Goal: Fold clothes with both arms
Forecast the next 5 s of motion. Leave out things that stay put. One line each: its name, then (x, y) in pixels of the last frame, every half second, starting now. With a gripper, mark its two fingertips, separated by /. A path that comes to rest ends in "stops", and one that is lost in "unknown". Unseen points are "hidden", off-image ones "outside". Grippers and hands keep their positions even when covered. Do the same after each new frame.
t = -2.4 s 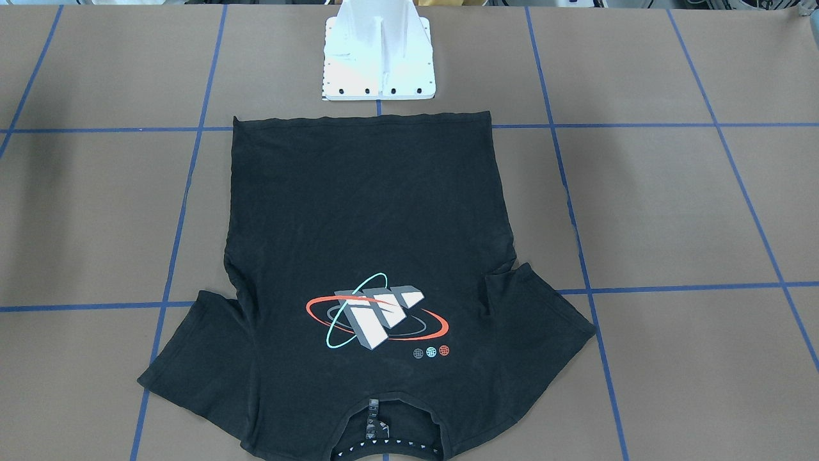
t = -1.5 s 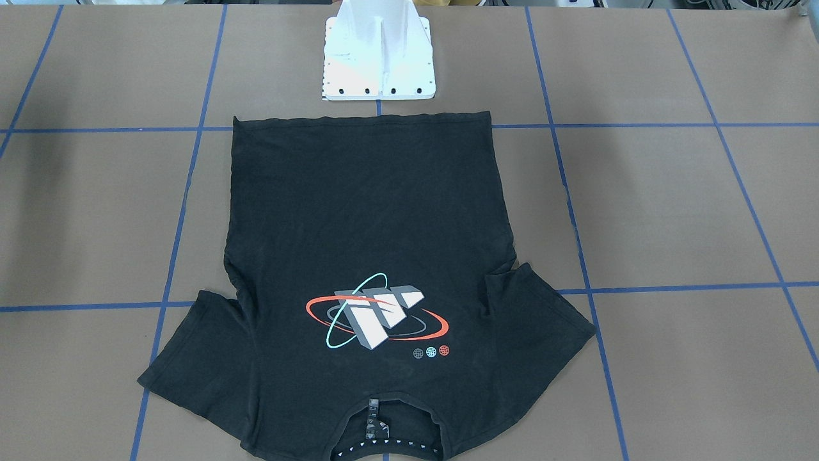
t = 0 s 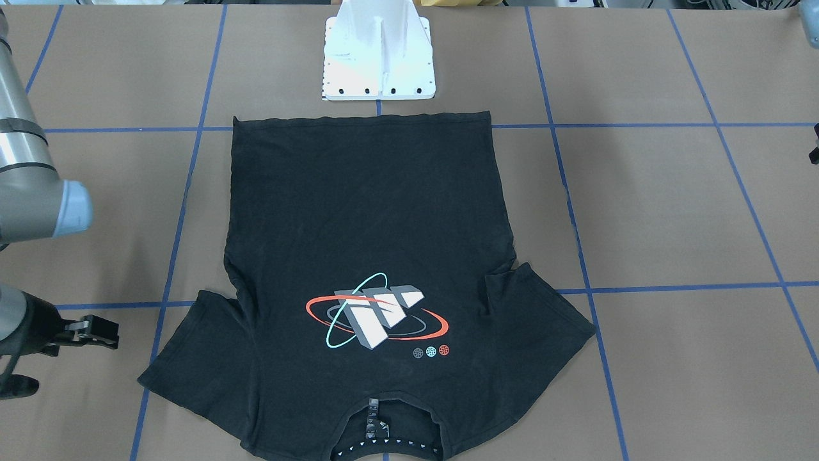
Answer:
black printed T-shirt: (369, 292) (369, 292) (369, 292) (369, 292) (372, 291) (377, 290) (381, 290) stops
robot's left gripper: outside/(813, 161) outside/(812, 162) outside/(810, 162) outside/(808, 163) outside/(808, 163) outside/(806, 163) outside/(805, 163) outside/(805, 164) outside/(805, 168) outside/(783, 175) (787, 261)/(735, 241)
robot's right gripper: (114, 343)/(59, 350) (151, 372)/(101, 378) (148, 383)/(109, 386) (162, 376)/(125, 379) (152, 378)/(142, 379) (152, 379)/(151, 379) (216, 347)/(216, 347) (278, 356)/(278, 356) (303, 359)/(303, 359) (323, 351)/(310, 351) (319, 296)/(274, 301)

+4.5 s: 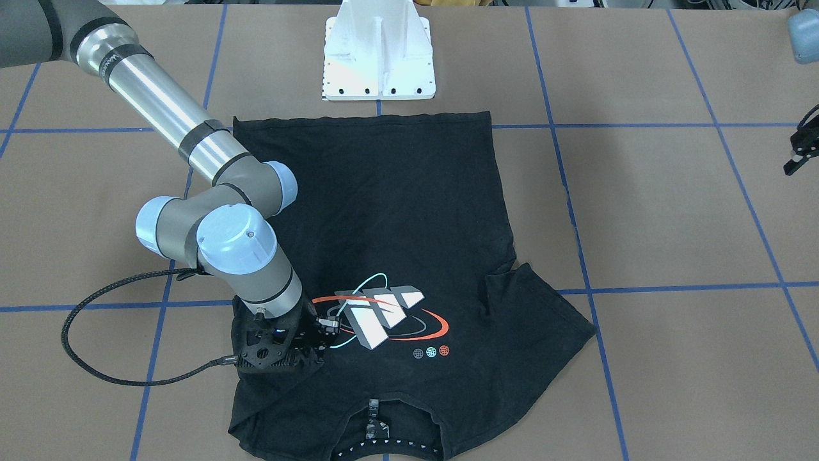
robot's left gripper: outside/(786, 173) (793, 253)/(741, 233) (680, 303)/(635, 283) (632, 320)/(595, 303) (615, 329)/(581, 316) (608, 333)/(581, 323) (602, 336)/(581, 328) (597, 335)/(584, 330) (579, 322)/(579, 322) (525, 309)/(525, 309) (489, 335)/(489, 335)
robot's right gripper: (321, 352)/(310, 352) (322, 301)/(279, 306) (246, 265)/(203, 270) (213, 249)/(171, 253) (210, 250)/(168, 254) stops

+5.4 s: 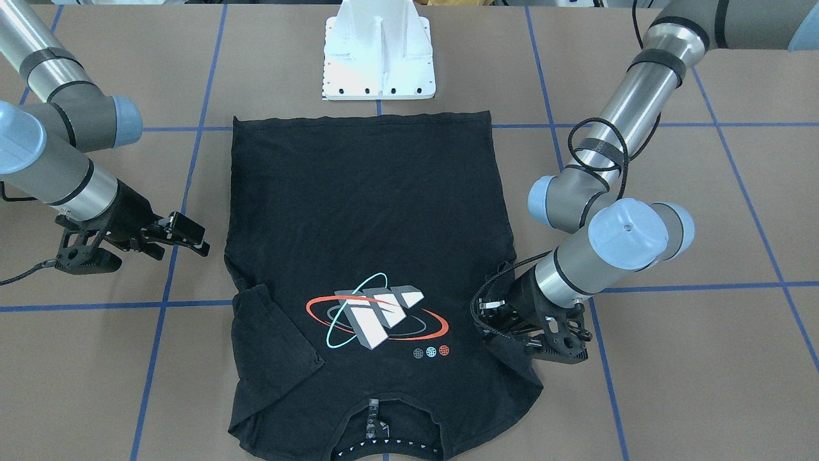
robot's left gripper: (482, 336)/(482, 336) (490, 326)/(456, 319) (516, 281)/(475, 267) (524, 262)/(485, 246) (528, 251)/(489, 234) (533, 249)/(494, 232) (534, 250)/(495, 233) (535, 249)/(496, 233) (537, 250)/(499, 235) (531, 202)/(497, 193) (519, 139)/(491, 138)
robot's right gripper: (207, 252)/(165, 256) (203, 247)/(162, 248) (225, 216)/(194, 204) (226, 174)/(199, 158) (236, 147)/(209, 131) (245, 130)/(219, 117) (248, 123)/(225, 114) (242, 120)/(231, 116) (238, 116)/(238, 116) (240, 110)/(239, 110) (244, 101)/(244, 101)

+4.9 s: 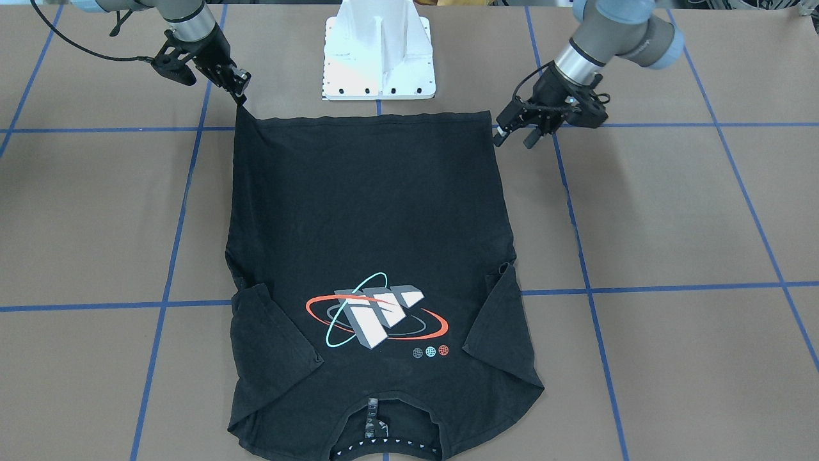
black printed T-shirt: (376, 286) (376, 286) (376, 286) (376, 286) (376, 286) (376, 286) (376, 286) (376, 285) (374, 279) (371, 272) (367, 262)
robot's left gripper: (524, 149)/(495, 146) (505, 115)/(475, 119) (498, 107)/(471, 111) (496, 112)/(475, 115) (496, 113)/(476, 117) (496, 114)/(477, 118) (492, 114)/(477, 117) (488, 115)/(481, 117) (483, 111)/(483, 111) (481, 95)/(481, 95) (488, 76)/(487, 76)
robot's right gripper: (243, 103)/(243, 103) (245, 99)/(245, 99) (245, 100)/(244, 99) (243, 100)/(243, 100) (243, 100)/(243, 100) (243, 100)/(243, 100) (243, 100)/(243, 100) (243, 100)/(243, 100) (244, 99)/(243, 99) (243, 82)/(243, 82) (237, 68)/(237, 68)

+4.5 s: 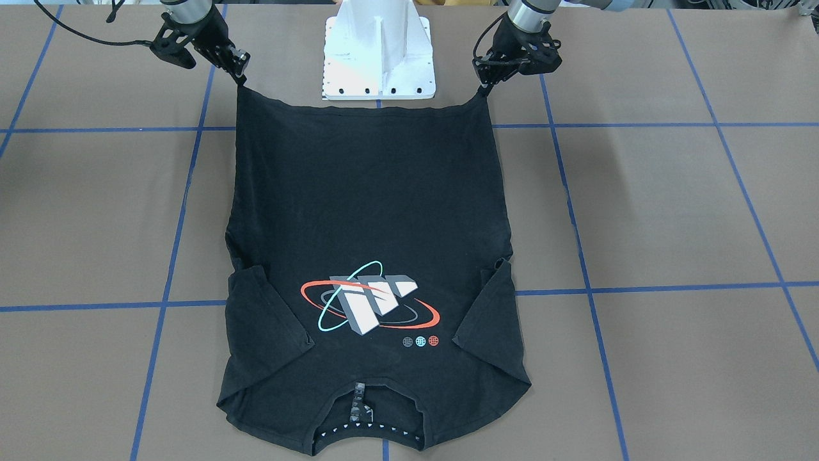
black printed T-shirt: (371, 273) (367, 263) (363, 252) (360, 246) (359, 245) (359, 252) (360, 274) (361, 297) (361, 306) (362, 312) (362, 316)
robot's left gripper: (481, 96)/(480, 96) (487, 77)/(487, 77) (488, 72)/(487, 73) (486, 69)/(486, 69) (477, 65)/(477, 65) (487, 99)/(487, 99) (522, 174)/(521, 174) (526, 223)/(526, 223) (537, 274)/(537, 274) (540, 314)/(539, 314) (548, 347)/(545, 349)
robot's right gripper: (243, 84)/(243, 84) (237, 69)/(237, 69) (230, 64)/(230, 64) (221, 59)/(221, 59) (213, 64)/(213, 64) (205, 92)/(205, 92) (194, 145)/(194, 145) (167, 210)/(167, 210) (162, 268)/(162, 268) (169, 306)/(169, 306) (177, 337)/(177, 337)

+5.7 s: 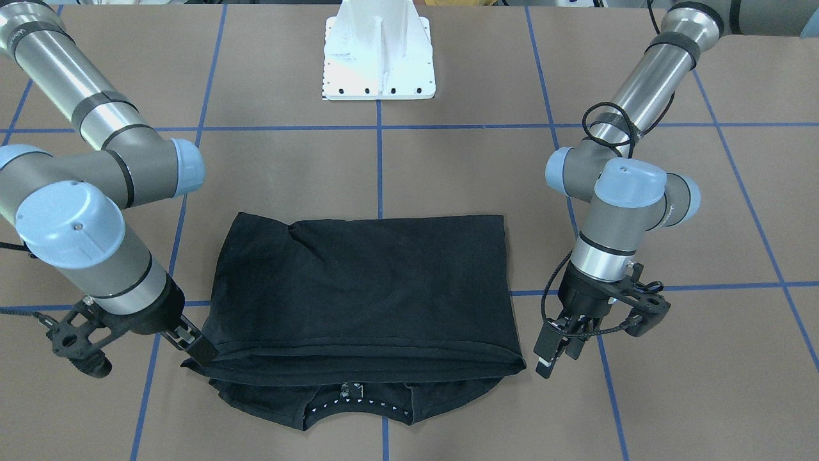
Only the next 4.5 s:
robot's left gripper: (569, 359)/(543, 375) (564, 349)/(534, 366) (562, 345)/(531, 362) (561, 345)/(530, 362) (561, 344)/(529, 361) (560, 344)/(528, 361) (556, 340)/(524, 356) stops
robot's right gripper: (209, 360)/(174, 330) (197, 284)/(177, 255) (230, 244)/(213, 220) (244, 232)/(226, 211) (247, 230)/(230, 211) (240, 224)/(236, 219) (231, 200)/(231, 200) (243, 201)/(243, 201) (247, 220)/(236, 207) (250, 224)/(233, 204)

